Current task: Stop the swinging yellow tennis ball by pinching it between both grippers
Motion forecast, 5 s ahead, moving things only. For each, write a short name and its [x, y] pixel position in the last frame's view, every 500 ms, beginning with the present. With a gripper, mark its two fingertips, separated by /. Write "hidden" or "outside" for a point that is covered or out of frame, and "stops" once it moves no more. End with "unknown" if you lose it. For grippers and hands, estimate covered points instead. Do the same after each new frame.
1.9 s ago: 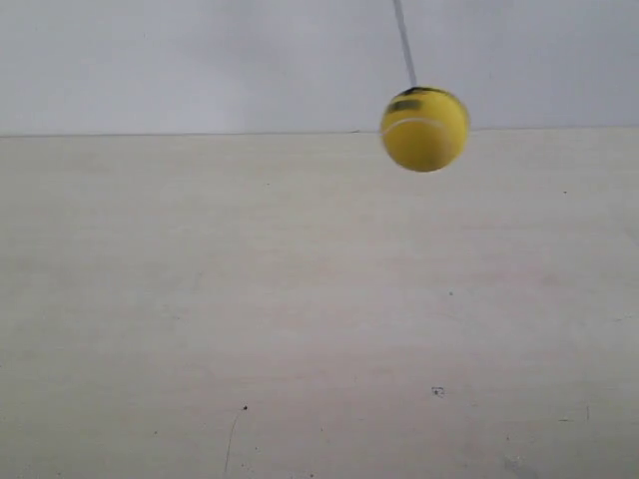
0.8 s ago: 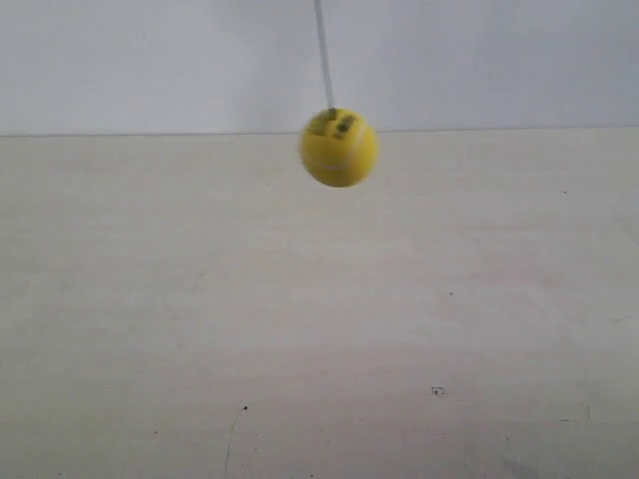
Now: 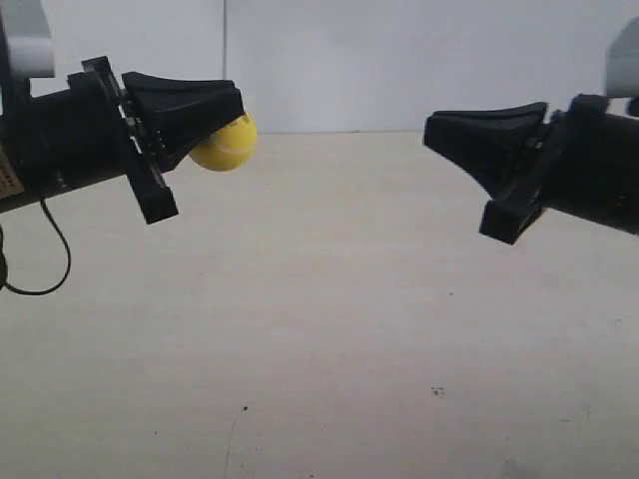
yellow tennis ball: [222, 137] [329, 96] [298, 101] [308, 114] [311, 127] [307, 135] [307, 143] [308, 141] [310, 141] stops
robot's left gripper: [238, 95]/[241, 98] [246, 111]/[249, 114] [258, 116]/[260, 119] [257, 116]/[260, 120] [257, 116]/[259, 119] [266, 137]/[268, 141] [265, 139]/[267, 143] [269, 133]/[270, 137] [273, 139]/[275, 143] stops
robot's right gripper: [427, 128]/[427, 128] [385, 121]/[385, 121] [347, 124]/[347, 124] [362, 101]/[362, 101] [348, 107]/[348, 107] [335, 136]/[335, 136] [357, 138]/[357, 138] [356, 139]/[356, 139] [350, 135]/[350, 135] stops

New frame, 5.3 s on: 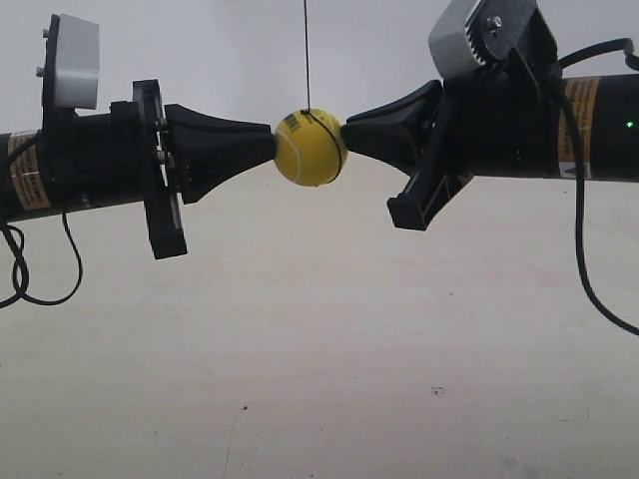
yellow tennis ball: [310, 148] [310, 151] [318, 152] [318, 159] [322, 159] [323, 156] [318, 157] [320, 161] [320, 158] [323, 156] [325, 164]
robot's left gripper: [273, 139]/[275, 143] [274, 139]/[275, 143] [264, 125]/[266, 128] [156, 57]/[159, 59] outside outside outside outside stops
robot's right gripper: [348, 134]/[348, 134] [348, 133]/[348, 133] [407, 79]/[407, 79] [465, 37]/[465, 37] [509, 1]/[509, 1] [614, 8]/[614, 8] outside outside stops

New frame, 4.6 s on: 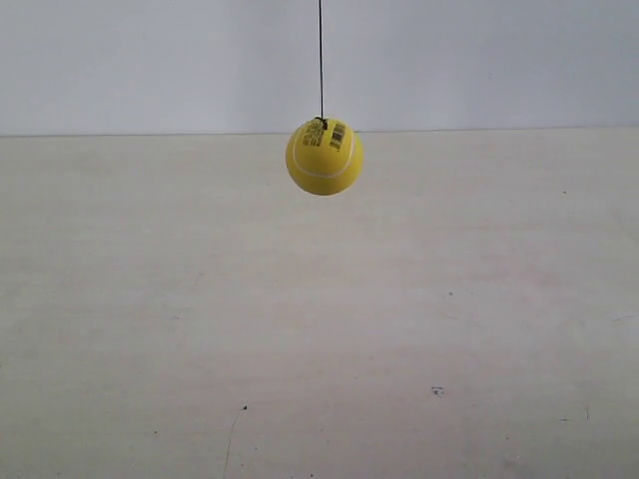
yellow tennis ball: [324, 157] [323, 164] [320, 163] [327, 166] [320, 166] [325, 171] [319, 182] [328, 174] [328, 180] [335, 180] [338, 184]

